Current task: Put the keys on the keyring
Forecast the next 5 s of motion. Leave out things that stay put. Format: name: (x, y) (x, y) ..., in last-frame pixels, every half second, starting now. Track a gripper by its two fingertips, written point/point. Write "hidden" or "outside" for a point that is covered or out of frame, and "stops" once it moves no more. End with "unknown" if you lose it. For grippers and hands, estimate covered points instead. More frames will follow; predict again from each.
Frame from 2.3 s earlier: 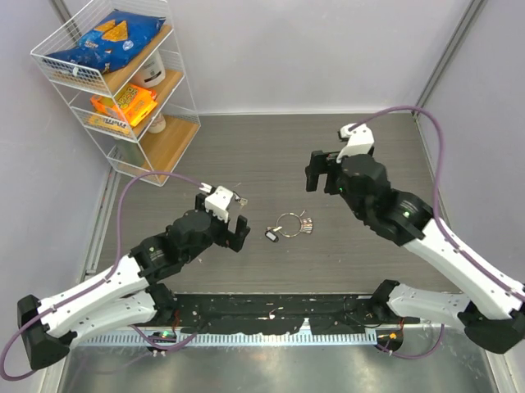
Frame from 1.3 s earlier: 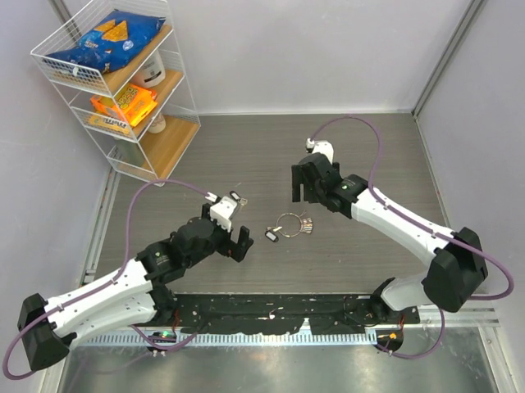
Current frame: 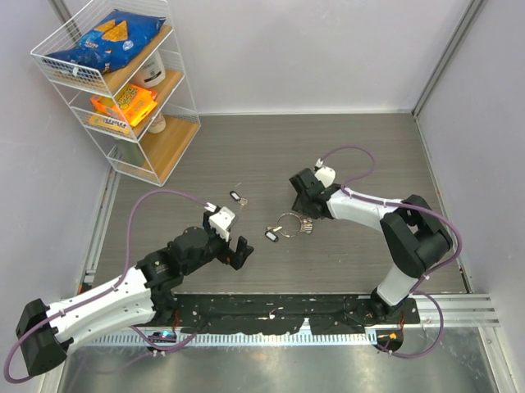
large metal keyring with clips and black tag: (290, 225) (290, 225) (290, 225) (294, 222) (287, 222) (276, 225) (267, 223) (263, 221) stops
robot's left gripper: (230, 229)/(253, 247) (231, 229)/(253, 247) (231, 229)/(253, 247) (231, 229)/(253, 247) (234, 226)/(254, 247) (237, 217)/(256, 239) (242, 207)/(261, 229) (244, 199)/(264, 220) (247, 193)/(267, 215) (248, 191)/(268, 213) (253, 192)/(266, 207)
robot's right gripper: (299, 208)/(308, 212) (304, 210)/(310, 213) (307, 211)/(309, 212) (310, 206)/(310, 207) (292, 189)/(292, 189) (274, 200)/(275, 199) (265, 196)/(266, 196) (266, 193)/(266, 192) (262, 192)/(263, 192) (258, 196)/(259, 196) (256, 197)/(257, 197)

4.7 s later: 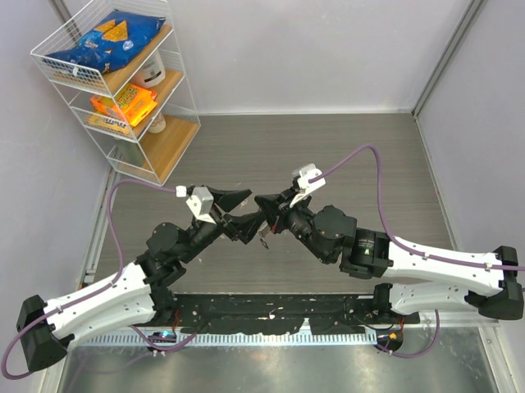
large metal keyring with clips and black tag: (262, 223) (258, 220) (257, 220) (252, 220) (243, 219) (242, 226) (242, 232) stops
robot's left gripper: (250, 191)/(267, 210) (260, 200)/(261, 201) (260, 201)/(261, 201) (254, 201)/(254, 201) (239, 197)/(239, 197) (241, 212)/(241, 212) (245, 219)/(246, 219) (246, 217)/(246, 218) (245, 217)/(245, 218) (245, 217)/(245, 218) (243, 215)/(250, 225)
robot's right gripper: (257, 197)/(258, 197) (257, 197)/(257, 197) (257, 198)/(258, 197) (258, 201)/(272, 192) (258, 209)/(273, 199) (255, 208)/(263, 200) (249, 220)/(255, 214) (243, 220)/(248, 215) (241, 219)/(245, 215) stops

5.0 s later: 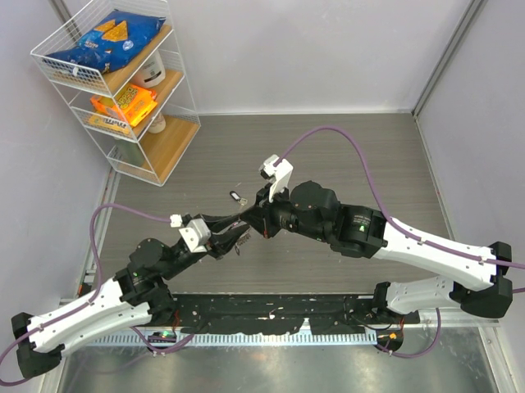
robot's left gripper: (243, 215)/(249, 224) (243, 215)/(250, 226) (239, 213)/(246, 224) (238, 213)/(244, 222) (238, 213)/(243, 221) (242, 218)/(242, 219) (241, 216)/(245, 221) (237, 212)/(244, 222) (243, 218)/(243, 219) (242, 217)/(242, 217) (235, 213)/(236, 213)

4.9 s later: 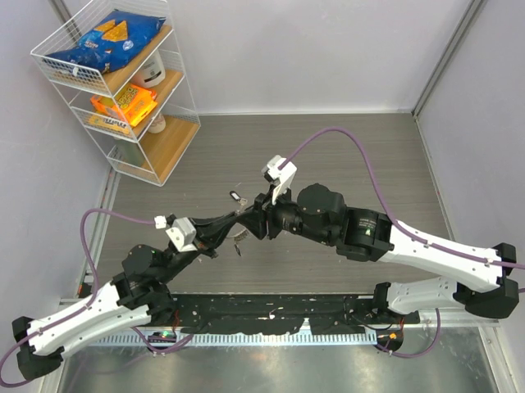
large metal keyring with clips and black tag: (238, 229) (230, 221) (218, 219) (213, 219) (207, 218) (193, 218) (179, 219) stops
robot's left gripper: (237, 214)/(237, 214) (225, 205)/(225, 205) (212, 201)/(213, 201) (210, 201)/(210, 201) (202, 200)/(203, 201) (180, 199)/(180, 199) (169, 201)/(170, 201) stops
robot's right gripper: (238, 218)/(246, 210) (243, 215)/(255, 204) (253, 199)/(266, 192) (247, 205)/(257, 201) (230, 212)/(239, 207) (213, 231)/(225, 227) (210, 232)/(223, 231) (205, 229)/(217, 229) (205, 232)/(216, 232) (206, 232)/(214, 232) (208, 232)/(211, 232)

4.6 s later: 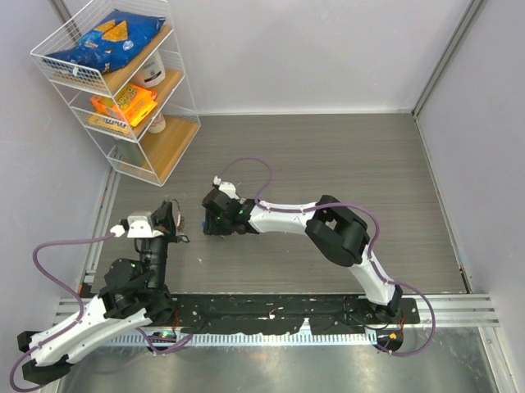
large metal keyring with clips and black tag: (179, 219) (180, 219) (180, 219) (194, 220) (218, 224) (236, 234) (241, 238) (239, 238) (233, 237) stops
key with blue tag: (212, 230) (219, 232) (225, 234) (256, 248) (270, 252) (269, 268) (258, 261) (246, 250) (235, 244) (233, 240) (232, 237)
robot's left gripper: (168, 201)/(168, 201) (167, 201)/(168, 201) (169, 201)/(169, 201) (187, 202)/(188, 202) (215, 208)/(216, 209) (233, 222)/(233, 222) (237, 227)/(237, 227) (234, 227)/(235, 228) (226, 226)/(226, 227) stops
robot's right gripper: (206, 232)/(214, 232) (208, 232)/(210, 232) (222, 234)/(223, 234) (259, 245)/(259, 244) (269, 243)/(270, 243) (269, 259)/(269, 259) (257, 257)/(257, 257) (248, 234)/(249, 233) (235, 234)/(235, 234) (232, 231)/(233, 231) (233, 229)/(233, 228)

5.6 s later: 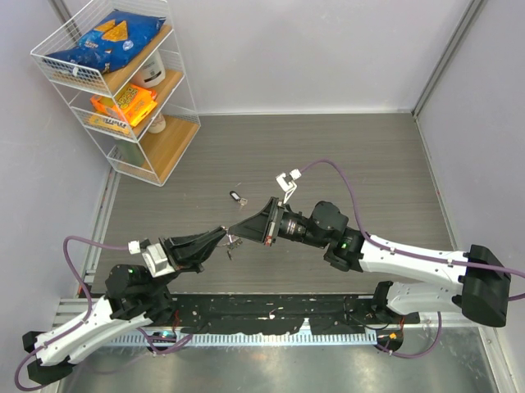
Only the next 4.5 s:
large metal keyring with clips and black tag: (232, 239) (232, 239) (232, 239) (232, 238) (231, 238) (232, 238) (234, 238) (236, 238) (239, 237) (243, 236)
key with blue tag: (231, 237) (232, 237) (233, 236) (229, 236) (229, 237) (231, 236) (234, 235) (238, 235) (250, 237) (260, 239)
robot's left gripper: (224, 228)/(224, 229) (224, 229)/(224, 229) (224, 229)/(225, 229) (224, 228)/(225, 229) (223, 227)/(223, 228) (225, 228)/(225, 228) (228, 225)/(232, 232) (234, 224)/(240, 235) (237, 229)/(237, 230) (238, 229)/(238, 230)
robot's right gripper: (230, 230)/(230, 230) (233, 229)/(233, 229) (232, 228)/(232, 228) (228, 227)/(228, 227) (225, 226)/(225, 226) (227, 224)/(227, 224) (232, 224)/(232, 224) (237, 222)/(237, 222) (246, 226)/(246, 226) (265, 230)/(265, 230)

